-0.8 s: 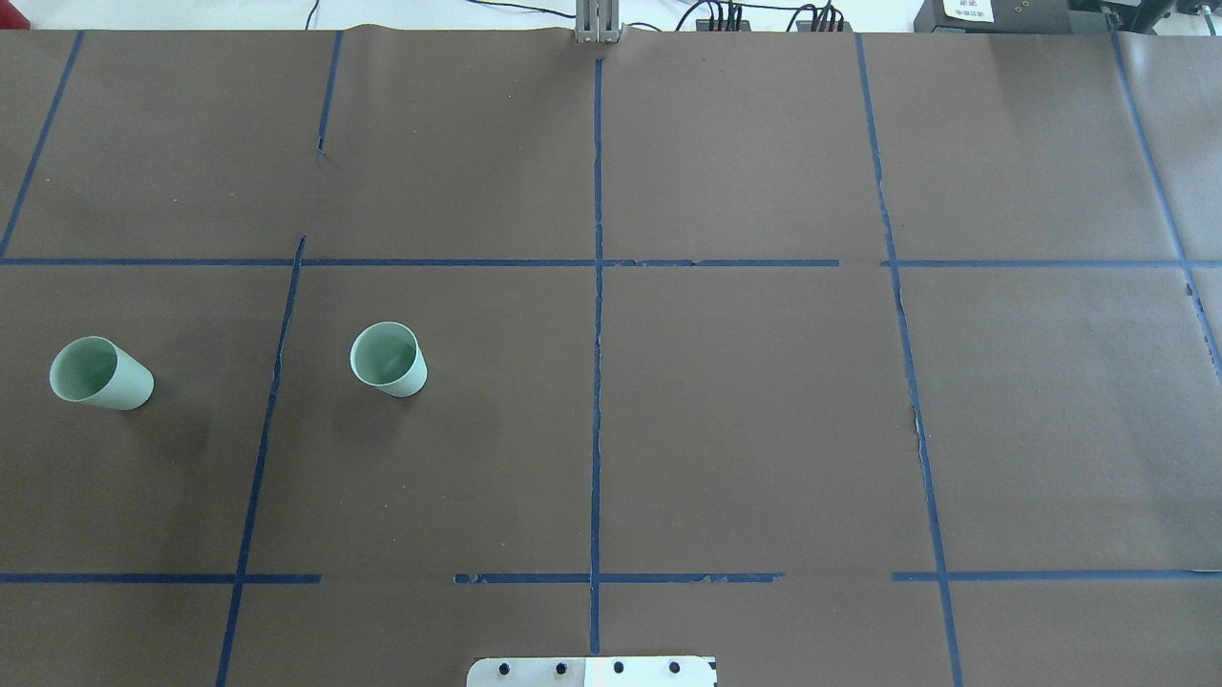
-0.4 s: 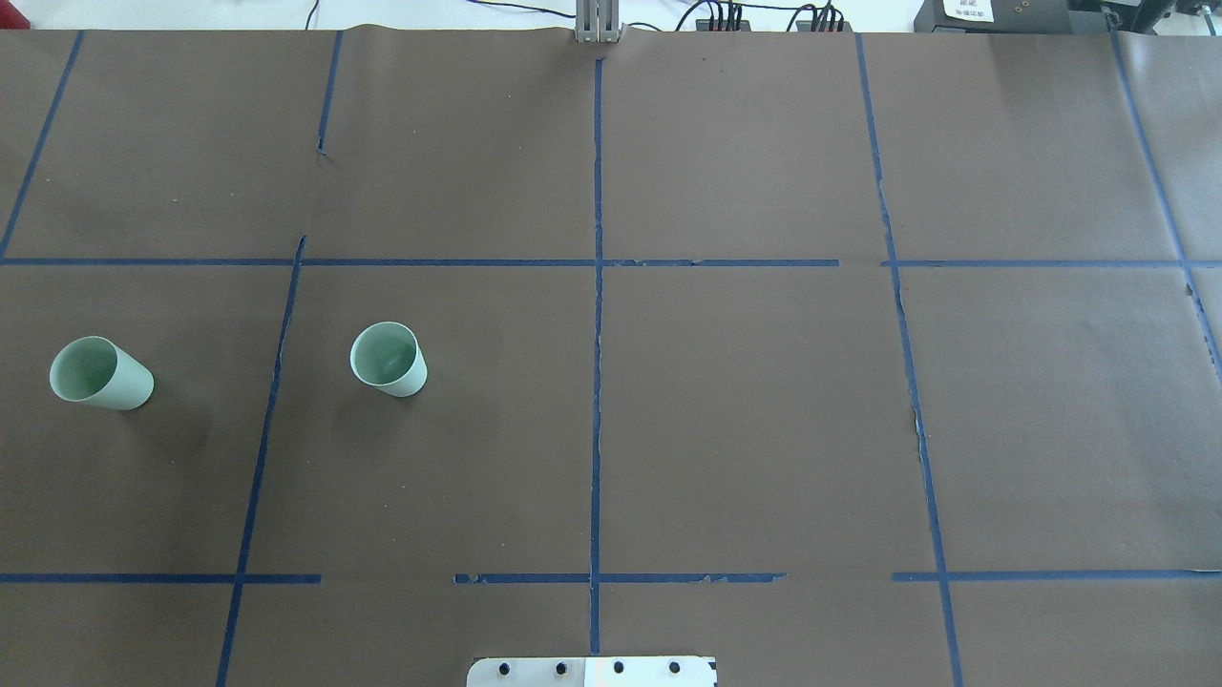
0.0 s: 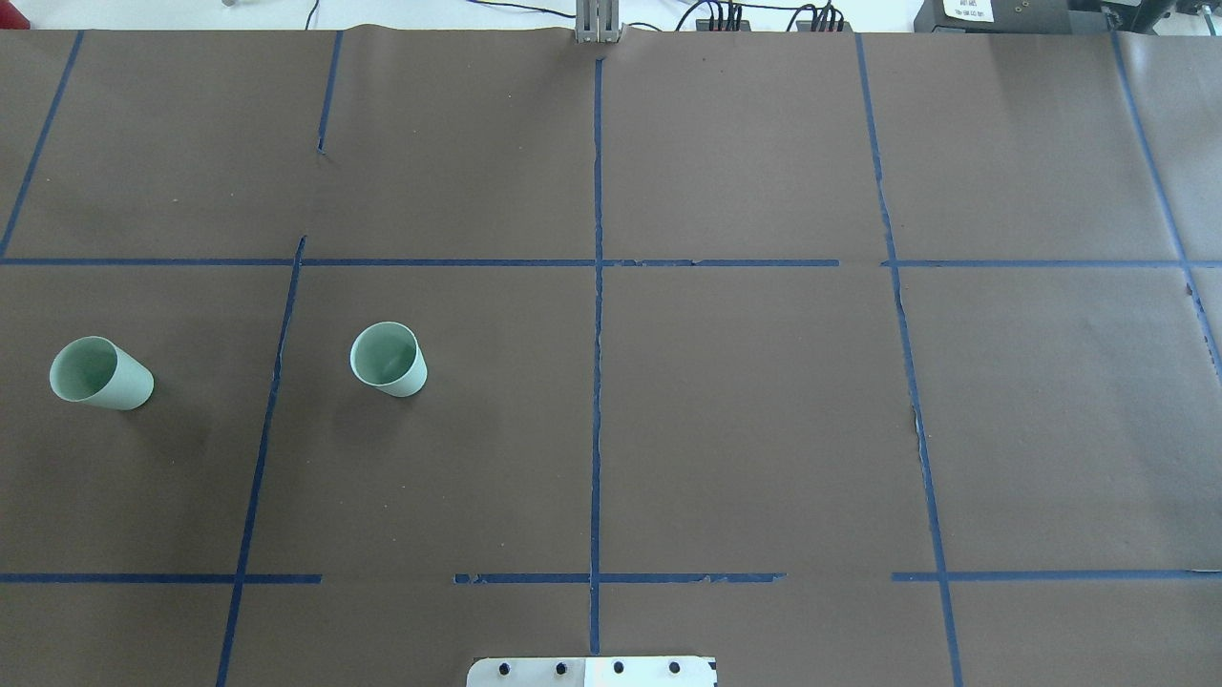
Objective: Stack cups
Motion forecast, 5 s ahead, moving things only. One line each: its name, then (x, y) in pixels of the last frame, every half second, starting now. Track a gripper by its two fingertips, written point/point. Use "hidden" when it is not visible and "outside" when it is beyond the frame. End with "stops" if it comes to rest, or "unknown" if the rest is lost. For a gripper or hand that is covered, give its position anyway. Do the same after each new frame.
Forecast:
pale green cup: (103, 374) (103, 374) (103, 374) (103, 374) (103, 374) (103, 374) (120, 343) (155, 317) (247, 306) (324, 321) (364, 332)
black robot gripper: outside outside outside (77, 374)/(1, 388) (94, 389)/(25, 400) (86, 391)/(76, 396) (98, 360)/(89, 365) (131, 332)/(123, 338) (224, 323)/(216, 329) (301, 338)/(290, 345) (339, 346)/(325, 354)

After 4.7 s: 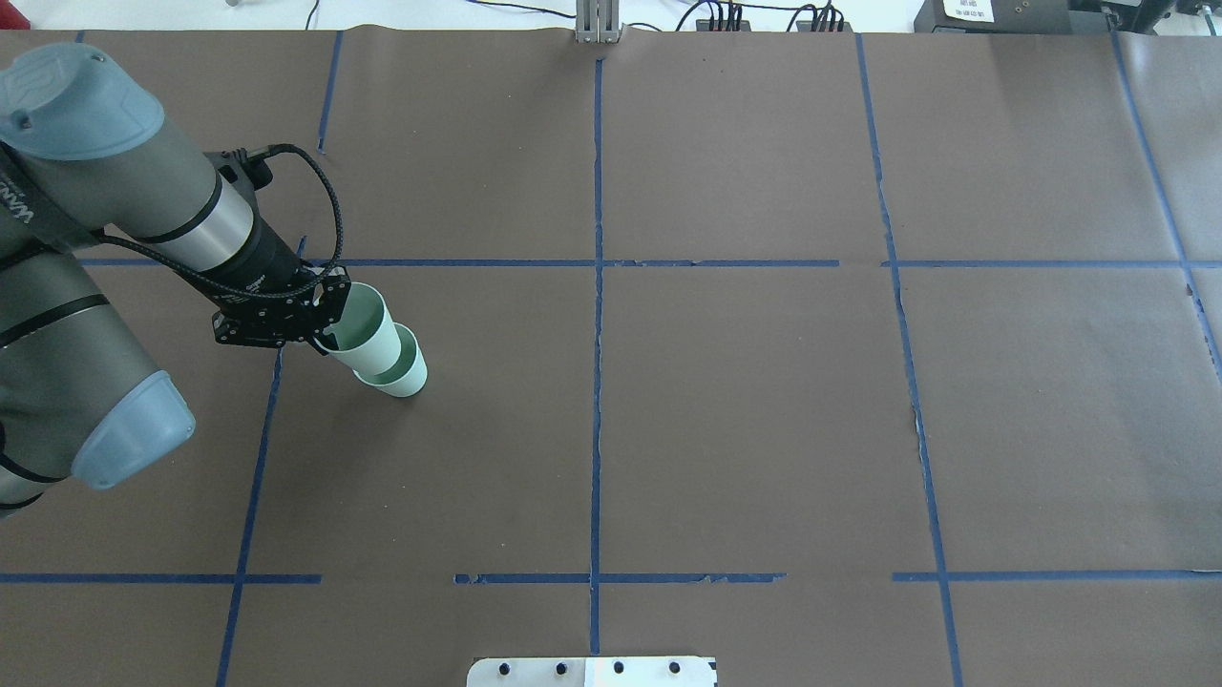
pale green cup: (359, 328) (369, 335) (379, 343) (383, 353) stops
black robot gripper: (336, 345)/(325, 353) (342, 346)/(326, 355) (349, 345)/(323, 357) (363, 322)/(289, 355) (277, 251)/(189, 274) (174, 197)/(84, 210) outside outside outside outside outside

